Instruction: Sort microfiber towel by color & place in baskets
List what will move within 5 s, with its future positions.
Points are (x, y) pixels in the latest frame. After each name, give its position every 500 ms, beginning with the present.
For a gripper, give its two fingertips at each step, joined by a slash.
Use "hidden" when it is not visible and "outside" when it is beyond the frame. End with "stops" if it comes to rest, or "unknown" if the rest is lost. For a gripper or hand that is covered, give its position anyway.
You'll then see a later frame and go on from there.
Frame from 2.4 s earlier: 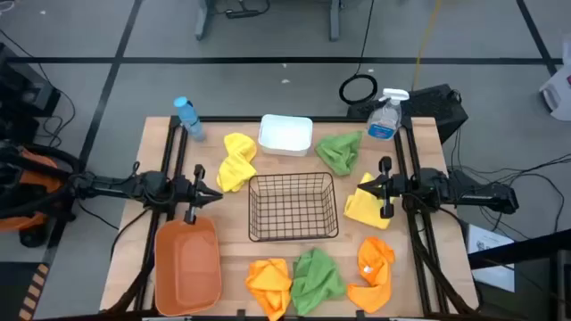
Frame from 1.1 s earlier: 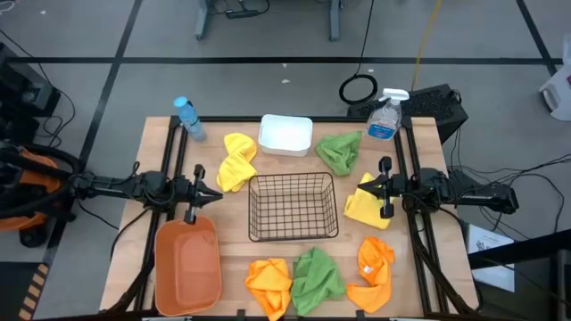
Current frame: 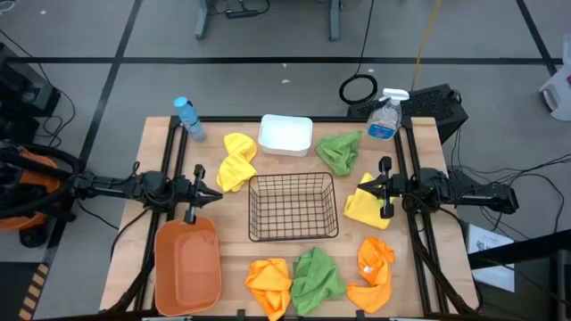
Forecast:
robot's left gripper: (223, 196)/(222, 199) (223, 196)/(222, 199) (223, 196)/(222, 198) (222, 193)/(222, 196) (209, 182)/(209, 182) (215, 173)/(215, 173) (227, 166)/(227, 166) (231, 168)/(231, 168) (228, 147)/(232, 156) (222, 151)/(228, 164) (228, 154)/(232, 167)
robot's right gripper: (358, 186)/(358, 186) (358, 186)/(358, 186) (358, 186)/(358, 186) (358, 186)/(358, 186) (358, 186)/(358, 186) (360, 183)/(360, 183) (373, 168)/(373, 168) (351, 168)/(351, 168) (338, 184)/(338, 184) (340, 194)/(340, 194) (344, 203)/(344, 203)

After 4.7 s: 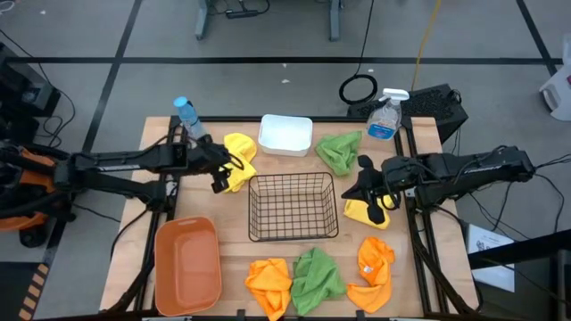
crumpled yellow towel: (236, 162) (236, 162) (236, 163) (237, 165) (237, 164) (245, 159) (256, 162) (260, 166) (261, 167) (271, 166) (284, 151)
robot's left gripper: (227, 155)/(232, 169) (229, 153)/(232, 166) (232, 149)/(235, 161) (236, 163)/(237, 168) (236, 163)/(236, 163) (238, 154)/(238, 154) (245, 161)/(245, 162) (253, 161)/(253, 161) (262, 164)/(262, 165) (257, 172)/(257, 174) (246, 175)/(247, 176)
robot's right gripper: (342, 198)/(342, 198) (345, 207)/(345, 207) (346, 206)/(346, 206) (345, 206)/(345, 206) (335, 211)/(335, 211) (305, 197)/(306, 194) (276, 174)/(284, 152) (252, 182)/(260, 159) (258, 171)/(263, 160) (271, 172)/(272, 170) (292, 149)/(292, 148)

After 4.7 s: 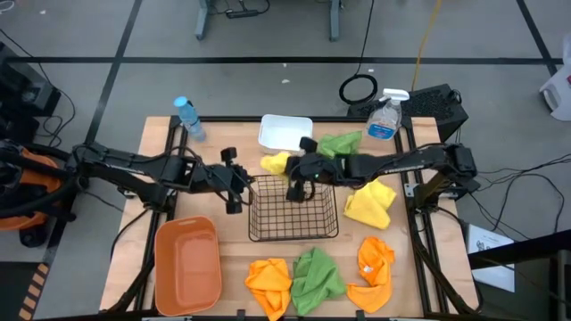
crumpled yellow towel: (277, 165) (289, 141) (288, 134) (286, 128) (289, 127) (290, 130) (285, 136) stops
robot's right gripper: (281, 167)/(281, 166) (291, 140)/(292, 139) (276, 124)/(276, 123) (279, 124)/(280, 122) (284, 127)/(290, 121) (283, 127)/(292, 118) (287, 128)/(295, 117) (284, 140)/(285, 138) (289, 135)/(289, 135) (291, 131)/(291, 131) (281, 132)/(282, 132)

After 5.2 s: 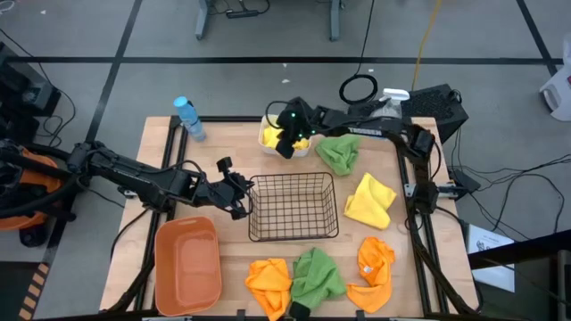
folded yellow towel: (369, 202) (369, 202) (369, 202) (369, 202) (369, 202) (369, 202) (369, 202) (369, 202) (369, 202) (362, 194) (355, 183)
robot's right gripper: (277, 137)/(277, 137) (287, 135)/(287, 135) (290, 133)/(290, 133) (287, 134)/(287, 134) (289, 135)/(289, 135) (303, 140)/(303, 140) (352, 167)/(352, 167) (370, 202)/(373, 198) (364, 210)/(375, 194) (367, 216)/(375, 203) (363, 211)/(364, 210)

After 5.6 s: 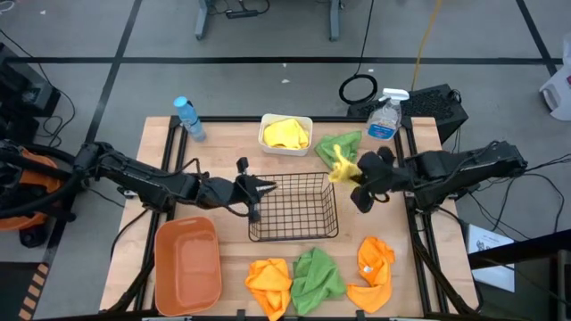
folded yellow towel: (345, 169) (318, 180) (305, 186) (301, 179) (296, 173) (295, 175) (299, 179) (300, 174) (300, 146) (288, 131) (286, 130)
robot's left gripper: (277, 183)/(278, 187) (279, 171)/(284, 192) (290, 175)/(294, 203) (298, 184)/(299, 213) (295, 172)/(301, 201) (295, 177)/(296, 178) (300, 180)/(300, 182) (299, 175)/(300, 181) (271, 148)/(279, 165) (257, 146)/(265, 162) (253, 142)/(262, 158)
robot's right gripper: (350, 176)/(350, 176) (319, 186)/(319, 185) (309, 194)/(309, 193) (307, 179)/(307, 178) (300, 176)/(300, 175) (300, 179)/(300, 175) (302, 185)/(304, 171) (300, 177)/(300, 175) (302, 152)/(302, 151) (293, 122)/(293, 121) (286, 124)/(286, 124)

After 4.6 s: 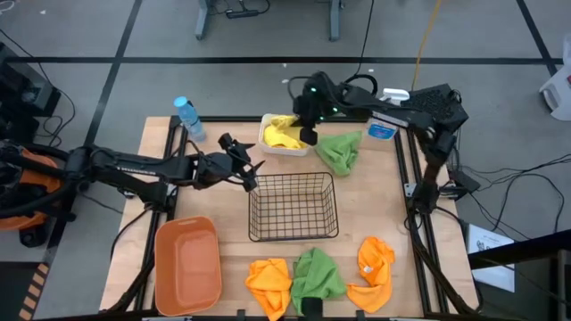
robot's right gripper: (291, 124)/(291, 124) (286, 126)/(286, 125) (283, 128)/(284, 124) (285, 132)/(287, 121) (286, 135)/(287, 127) (283, 137)/(283, 135) (280, 140)/(280, 126) (286, 141)/(286, 139) (287, 130)/(287, 130) (289, 124)/(289, 124) (291, 130)/(292, 125)

